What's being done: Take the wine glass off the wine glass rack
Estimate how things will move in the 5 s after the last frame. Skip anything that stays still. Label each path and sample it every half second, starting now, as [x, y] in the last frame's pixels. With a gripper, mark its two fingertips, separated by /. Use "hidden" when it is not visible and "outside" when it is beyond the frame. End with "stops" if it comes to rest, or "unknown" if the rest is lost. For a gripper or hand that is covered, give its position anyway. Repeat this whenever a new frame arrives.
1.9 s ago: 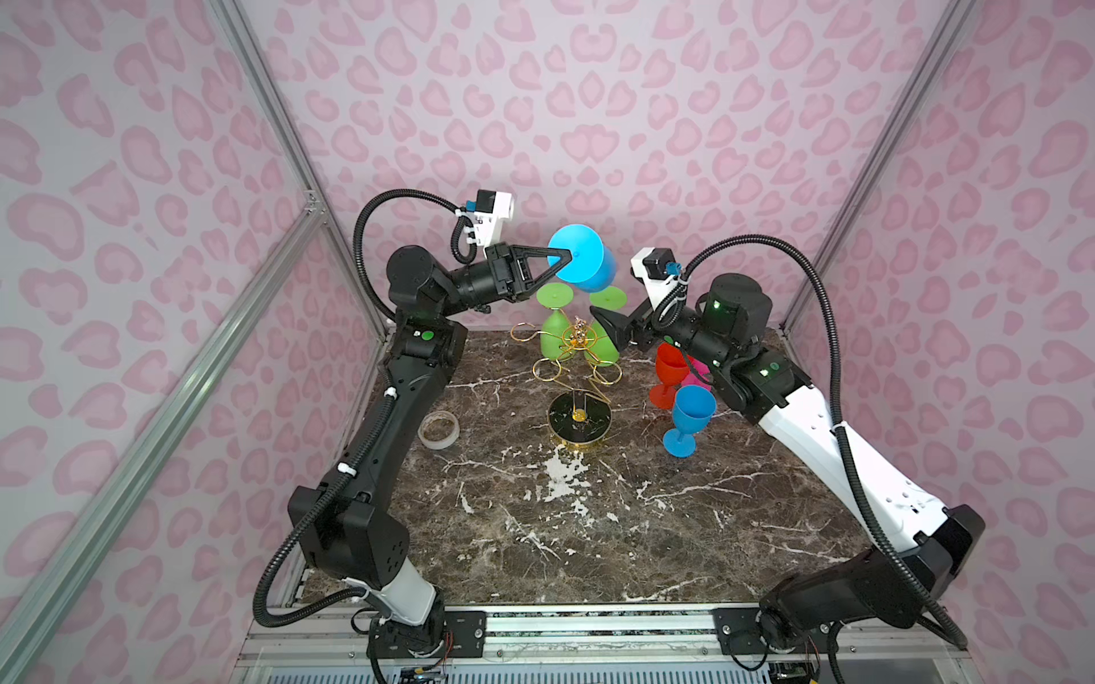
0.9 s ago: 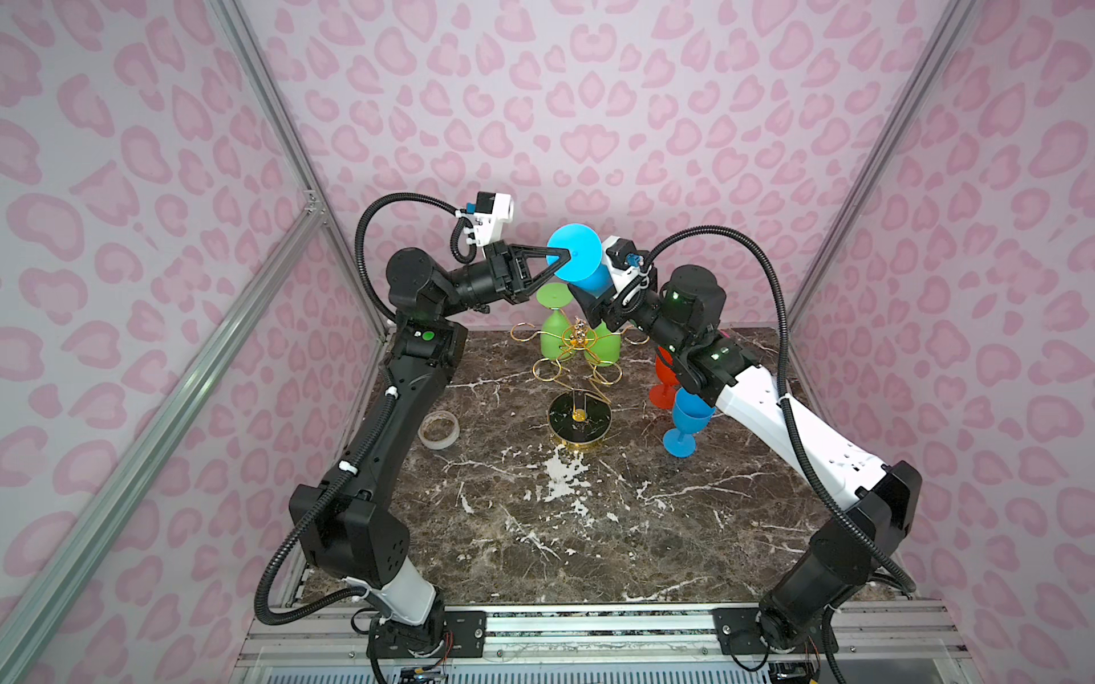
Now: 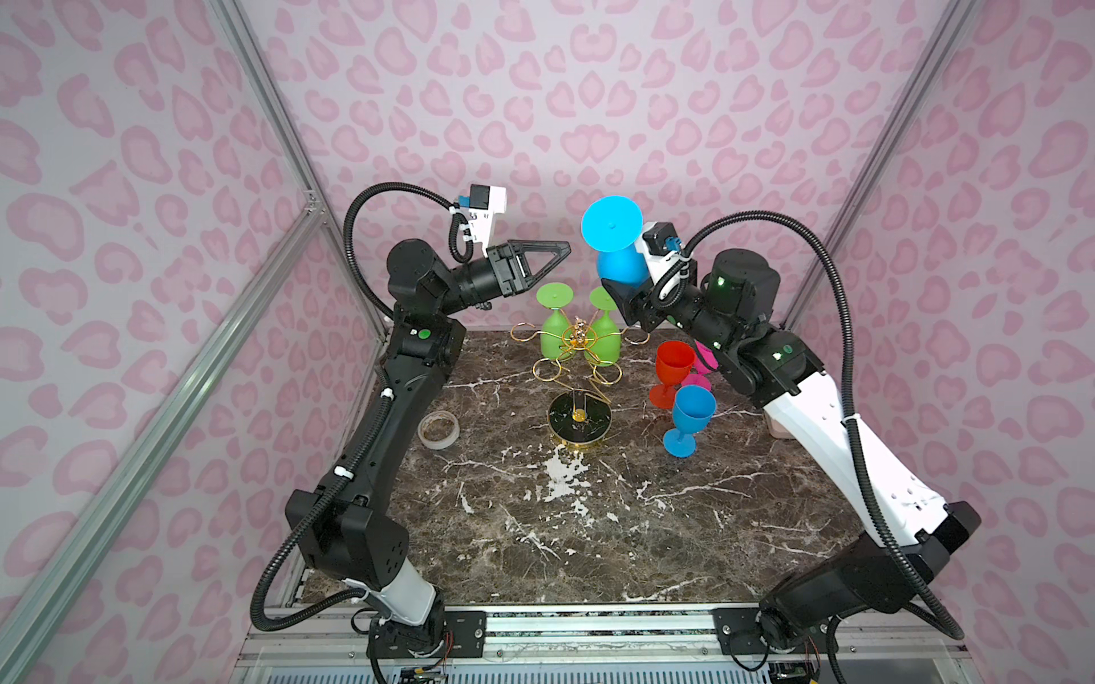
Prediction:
blue wine glass: [618, 245] [624, 272] [606, 303] [593, 316] [592, 313] [589, 304] [586, 297] [589, 300] [597, 300] [637, 328] [648, 392]
robot's left gripper: [566, 250]/[568, 247] [536, 263]/[554, 281] [549, 270]/[563, 297] [559, 282]/[565, 294] [550, 276]/[552, 278] [520, 268]/[522, 270] [524, 276]/[525, 277] [530, 281]/[531, 283] [528, 278]/[539, 288] [479, 268]/[509, 278] [449, 268]/[483, 272]
robot's right gripper: [603, 281]/[637, 254] [617, 307]/[647, 285] [604, 337]/[631, 316] [590, 350]/[614, 327] [583, 356]/[613, 327] [630, 350]/[662, 320] [629, 326]/[655, 308] [623, 300]/[636, 290] [628, 294]/[629, 294] [674, 326]/[675, 325] [681, 388]/[682, 387]

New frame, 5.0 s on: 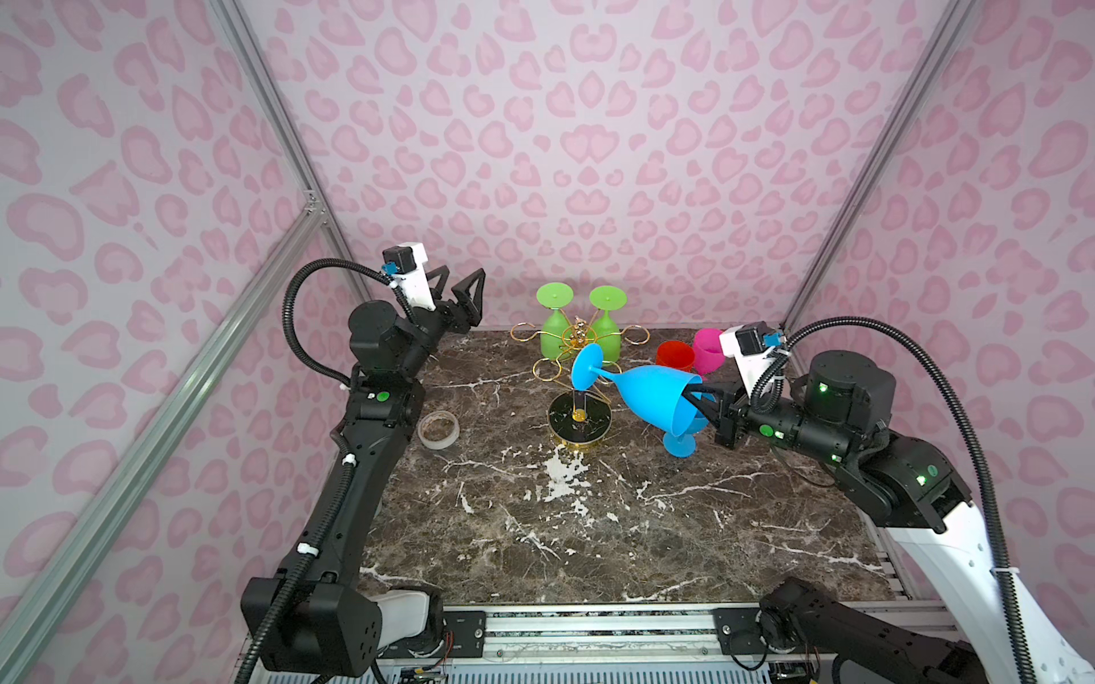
blue wine glass: [648, 392] [643, 439] [654, 437] [652, 440] [645, 446] stops
robot's left gripper: [449, 268]/[483, 272] [441, 269]/[477, 270] [437, 262]/[476, 265] [424, 266]/[471, 271] [418, 265]/[466, 269] [415, 268]/[463, 270] [421, 272]/[466, 270] [428, 276]/[470, 274] [430, 278]/[472, 278] stops
robot's right gripper: [681, 388]/[682, 387] [672, 431]/[674, 430] [683, 438]/[684, 437] [671, 428]/[673, 428] [667, 434]/[668, 433] [662, 433]/[671, 429] [685, 389]/[702, 386] [669, 306]/[678, 311] [641, 288]/[646, 293] [623, 290]/[628, 295] [620, 280]/[624, 287]

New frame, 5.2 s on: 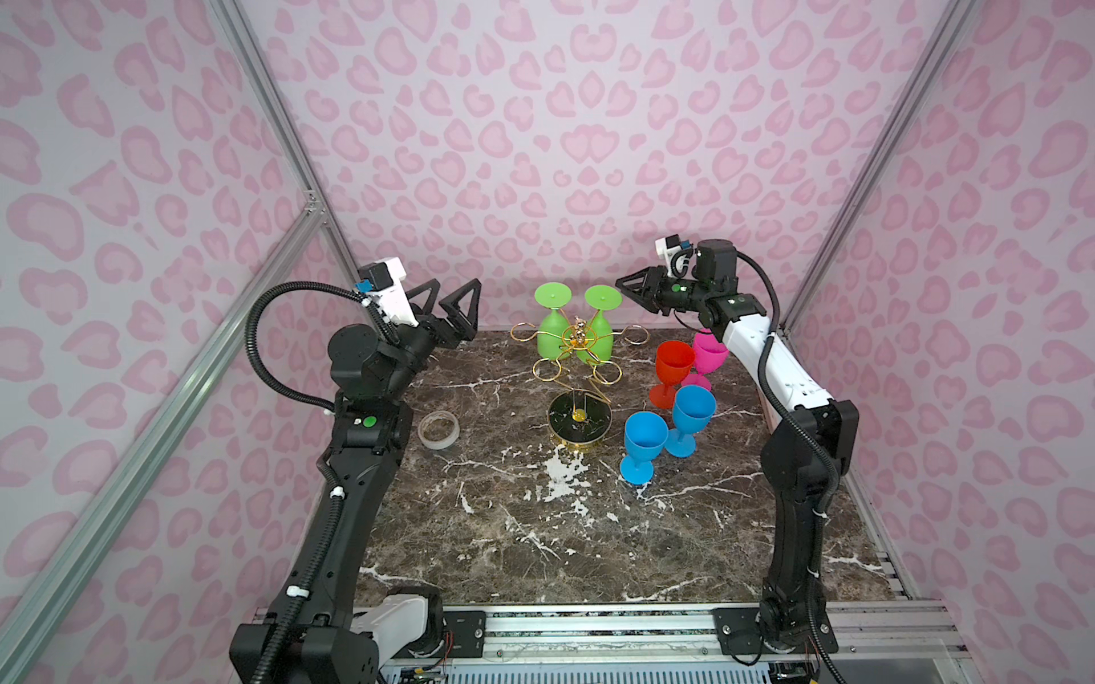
green wine glass: [599, 325] [599, 325] [599, 325] [604, 322] [609, 313] [607, 311] [606, 308] [602, 311] [604, 318] [616, 323] [642, 289]
robot's right gripper: [617, 282]/[623, 289] [613, 293]/[621, 299] [617, 295]/[620, 298] [620, 291]/[622, 293] [623, 285]/[624, 286] [624, 283]/[624, 284] [625, 280]/[625, 281] [620, 284]/[620, 285] [620, 291]/[621, 292] [634, 295]/[635, 296] [663, 276]/[664, 276]

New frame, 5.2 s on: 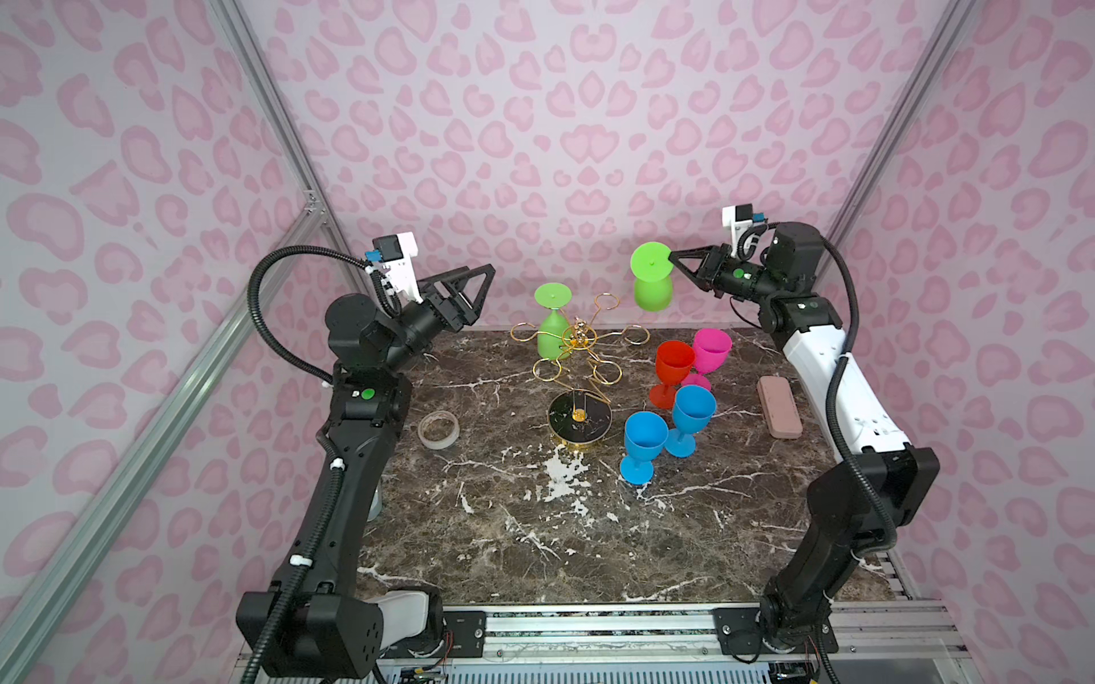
green wine glass: [652, 275] [621, 273] [590, 270] [581, 269] [573, 265] [574, 249] [576, 247] [577, 245] [577, 245] [587, 239] [617, 233]
robot's left gripper: [469, 269]/[491, 269] [525, 272]/[532, 272] [554, 275]/[558, 276] [568, 277]/[570, 277] [570, 264]/[570, 264] [567, 247]/[567, 246] stops
robot's right gripper: [670, 256]/[670, 256] [640, 244]/[641, 244] [606, 257]/[607, 257] [590, 262]/[591, 262] [587, 260]/[593, 257] [611, 316]/[649, 285] [592, 298]/[634, 260] [570, 271]/[611, 231] [562, 262]/[598, 227] [568, 265]/[599, 235] [599, 260]/[632, 232]

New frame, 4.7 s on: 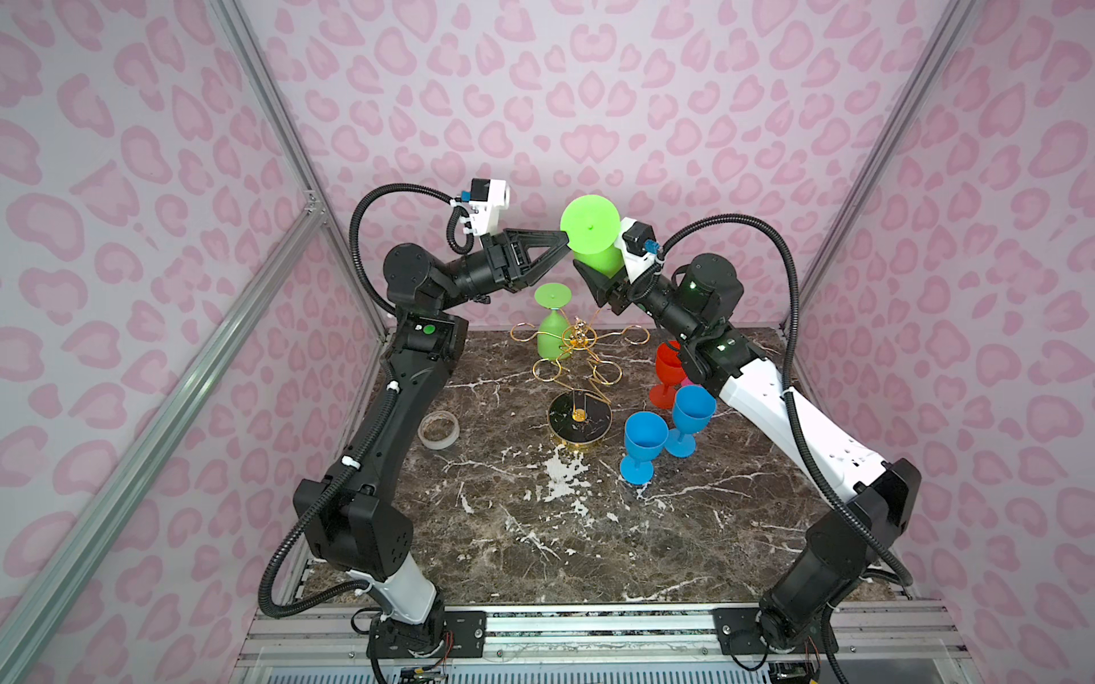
green wine glass: [594, 236] [633, 231] [631, 263] [606, 301] [591, 317] [589, 318] [594, 310] [598, 303] [600, 302] [600, 301] [622, 321]
robot's left gripper: [569, 244]/[566, 238] [558, 254]/[563, 260] [536, 262]/[558, 288] [552, 270]/[568, 298] [560, 280]/[567, 294] [561, 284]/[562, 287] [547, 273]/[549, 275] [537, 268]/[539, 269] [540, 272]/[542, 274] [540, 273]/[541, 274] [518, 274]/[548, 294]
robot's right gripper: [575, 261]/[607, 231] [613, 262]/[646, 237] [617, 302]/[646, 281] [596, 331]/[622, 310] [583, 345]/[607, 323] [582, 349]/[609, 325] [638, 329]/[676, 303] [667, 317]/[692, 300] [629, 311]/[645, 299] [623, 297]/[624, 296] [648, 311]/[649, 310]

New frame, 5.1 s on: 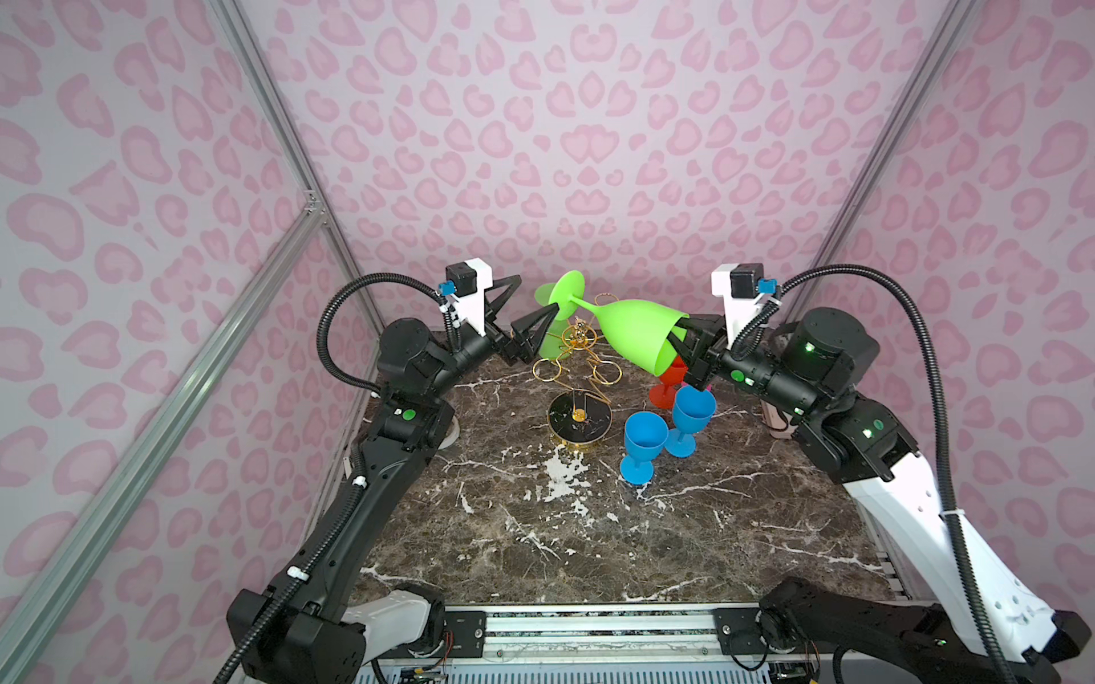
green wine glass: [628, 327] [664, 345] [637, 412] [621, 437] [609, 452] [599, 463] stops
robot's left gripper: [514, 277]/[550, 302] [470, 281]/[516, 291] [448, 281]/[494, 281] [438, 288]/[485, 286] [434, 289]/[482, 287] [431, 289]/[480, 287] [431, 290]/[480, 288] [428, 292]/[477, 288] [435, 298]/[473, 285] [486, 294]/[503, 284] [514, 304]/[526, 295]
robot's right gripper: [661, 317]/[662, 316] [692, 340]/[694, 339] [662, 395]/[663, 393] [623, 452]/[624, 450] [616, 451]/[617, 449] [613, 443]/[614, 442] [611, 443]/[614, 440] [608, 434]/[617, 424] [631, 408]/[649, 395] [659, 373]/[687, 365] [665, 365]/[696, 359]

